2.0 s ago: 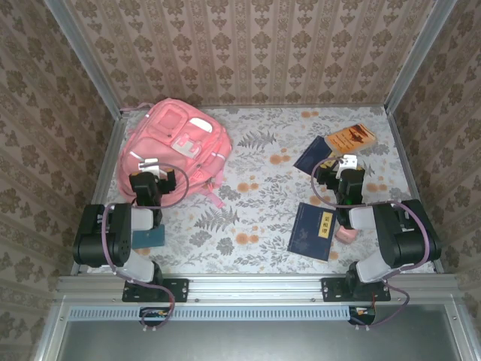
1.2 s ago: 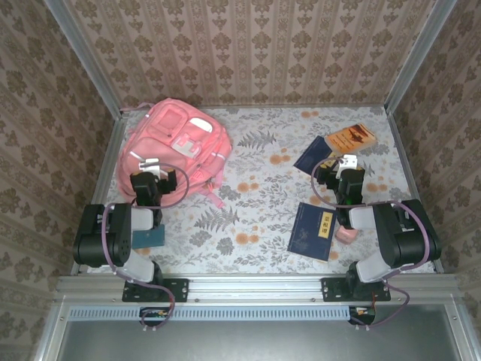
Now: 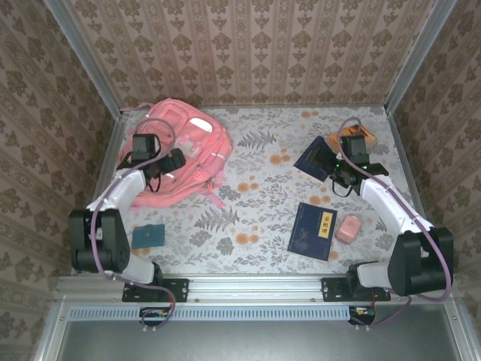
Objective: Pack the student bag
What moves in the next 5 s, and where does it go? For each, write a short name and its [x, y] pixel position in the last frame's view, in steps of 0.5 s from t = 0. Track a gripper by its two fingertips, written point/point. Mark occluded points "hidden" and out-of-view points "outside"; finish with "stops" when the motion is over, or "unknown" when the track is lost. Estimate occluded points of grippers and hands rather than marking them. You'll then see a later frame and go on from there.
pink backpack: [174, 153] [174, 153] [220, 167] [240, 177] [237, 177] [226, 183] [218, 188] [218, 188] [218, 187] [218, 183] [218, 179]
robot's left gripper: [155, 168]/[179, 159] [184, 166]/[203, 156] [245, 173]/[264, 166] [234, 159]/[249, 154] [221, 181]/[232, 178] [200, 192]/[213, 188] [226, 182]/[243, 183] [237, 190]/[248, 192] [241, 189]/[241, 189] [225, 165]/[225, 165] [220, 166]/[220, 166]
robot's right gripper: [312, 159]/[333, 173] [293, 169]/[314, 181] [297, 169]/[319, 182] [286, 174]/[306, 184] [270, 188]/[281, 192] [254, 197]/[267, 199] [282, 178]/[301, 186] [286, 182]/[304, 190] [288, 180]/[305, 187] [280, 179]/[293, 180] [263, 188]/[272, 185]

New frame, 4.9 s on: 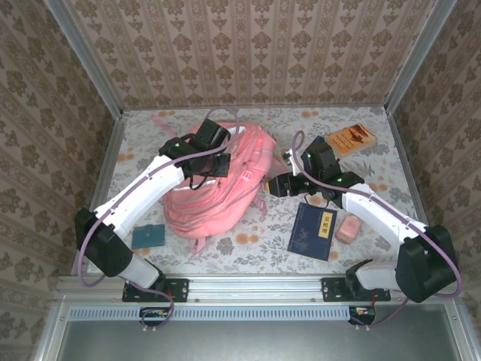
pink backpack: [218, 179] [219, 178] [219, 178] [219, 178] [218, 178] [223, 176] [228, 175] [229, 174] [229, 173] [230, 168] [230, 166]
robot's left gripper: [220, 167]/[220, 167] [220, 165]/[220, 165] [220, 163]/[220, 163] [221, 163]/[221, 163] [222, 164]/[222, 164] [235, 162]/[235, 162] [221, 159]/[237, 160] [230, 178]/[240, 189] [236, 184]/[241, 190] [240, 177]/[240, 177] [241, 171]/[241, 171]
robot's right gripper: [266, 187]/[275, 184] [256, 185]/[266, 182] [256, 186]/[262, 183] [259, 186]/[261, 185] [258, 191]/[258, 191] [253, 207]/[253, 207] [269, 193]/[269, 193] [270, 189]/[270, 189] [271, 188]/[271, 188] [268, 194]/[268, 194] [248, 207]/[248, 207]

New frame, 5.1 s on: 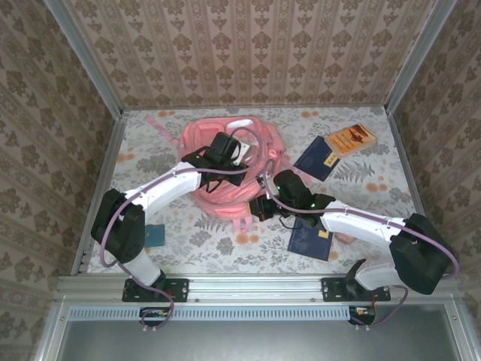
pink backpack: [230, 165] [229, 167] [228, 168] [219, 164] [215, 162] [214, 162] [215, 162] [221, 163] [227, 163] [230, 164] [234, 165]
robot's left gripper: [241, 171]/[241, 171] [240, 172]/[240, 172] [241, 174]/[241, 174] [218, 173]/[233, 175] [229, 210]/[240, 209] [230, 206]/[237, 205] [232, 204]/[234, 204] [231, 203]/[231, 203] [217, 208]/[217, 208] [204, 206]/[204, 206] [227, 210]/[227, 210]
robot's right gripper: [248, 206]/[248, 206] [270, 186]/[281, 191] [263, 184]/[268, 188] [252, 182]/[252, 182] [242, 177]/[243, 177] [240, 176]/[240, 177] [240, 178]/[240, 178] [251, 179]/[251, 179] [267, 175]/[267, 175] [271, 175]/[272, 175] [278, 169]/[289, 178]

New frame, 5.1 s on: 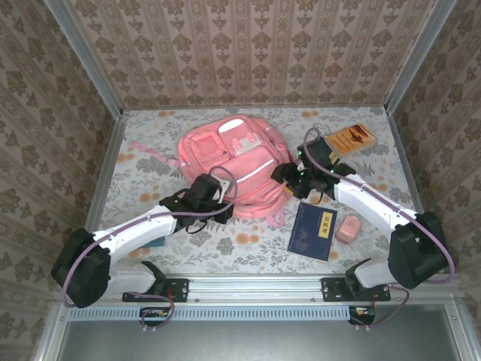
pink backpack: [234, 165] [234, 165] [234, 164] [225, 159] [218, 156] stops
navy book with yellow label: [313, 231] [313, 231] [313, 231] [313, 231] [313, 231] [313, 231] [303, 229] [294, 226] [289, 224] stops
robot's left gripper: [231, 209]/[231, 209] [232, 208]/[232, 208] [228, 208]/[228, 208] [206, 202]/[206, 202] [172, 190]/[186, 187] [167, 183]/[193, 176] [186, 181]/[209, 175] [215, 186]/[234, 181] [253, 198]/[266, 196] [267, 215]/[277, 214] [269, 218]/[273, 217]
robot's right gripper: [273, 178]/[285, 188] [273, 201]/[280, 211] [271, 201]/[275, 207] [265, 199]/[268, 202] [244, 184]/[257, 193] [291, 206]/[311, 212] [291, 221]/[309, 227] [269, 208]/[285, 214] [299, 217]/[314, 221] [299, 222]/[311, 226] [299, 223]/[306, 226]

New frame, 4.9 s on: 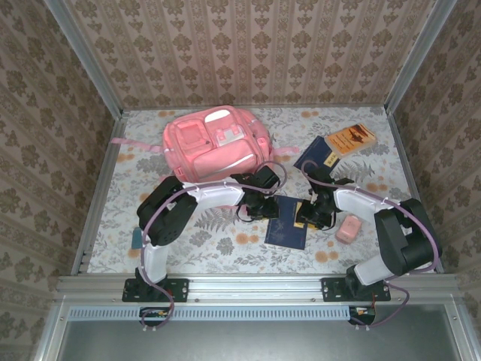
navy book with yellow label: [287, 222] [287, 221] [289, 220] [286, 200] [265, 181] [258, 173] [256, 158] [241, 134] [239, 129] [245, 133] [265, 145]
robot's left gripper: [269, 218]/[274, 217] [269, 218]/[273, 217] [268, 217]/[275, 217] [241, 180]/[263, 174] [238, 176]/[254, 168] [249, 168]/[255, 163] [246, 150]/[247, 150] [232, 129]/[232, 128] [230, 126]/[230, 125] [230, 129]/[231, 128] [215, 155]/[225, 138]
robot's right gripper: [299, 223]/[307, 226] [298, 216]/[302, 217] [302, 215]/[303, 215] [297, 194]/[297, 194] [279, 177]/[279, 178] [276, 171]/[276, 171] [277, 161]/[290, 174] [263, 153]/[267, 173] [256, 138]/[253, 154] [259, 139]/[258, 146] [269, 153]/[270, 154]

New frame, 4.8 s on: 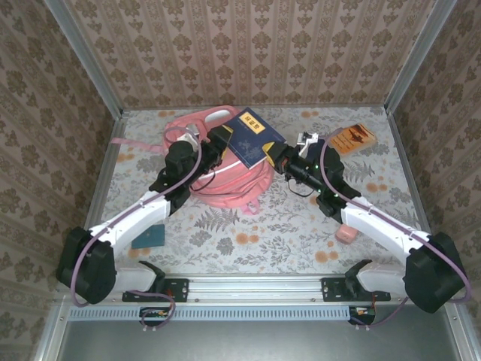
pink backpack: [219, 156] [219, 156] [219, 156] [219, 156] [219, 156] [219, 156] [225, 162] [227, 164] [232, 165] [231, 168] [230, 169]
navy book with yellow label: [252, 138] [286, 156] [292, 164] [296, 169] [296, 171] [297, 172] [303, 174] [278, 175] [256, 164] hidden hidden
robot's left gripper: [226, 143]/[230, 130] [204, 163]/[226, 154] [229, 163]/[246, 169] [232, 174]/[242, 180] [231, 171]/[240, 179] [236, 174]/[238, 175] [230, 151]/[231, 152] [234, 147]/[234, 147] [232, 142]/[232, 142] stops
robot's right gripper: [264, 147]/[264, 148] [293, 163]/[294, 164] [303, 171]/[304, 172] [303, 176]/[304, 177] [303, 176]/[304, 177] [304, 177]/[305, 178] [310, 180]/[312, 181] [290, 180]/[292, 181] [261, 169]/[262, 170] [246, 164]/[247, 166] [235, 156]/[240, 164]

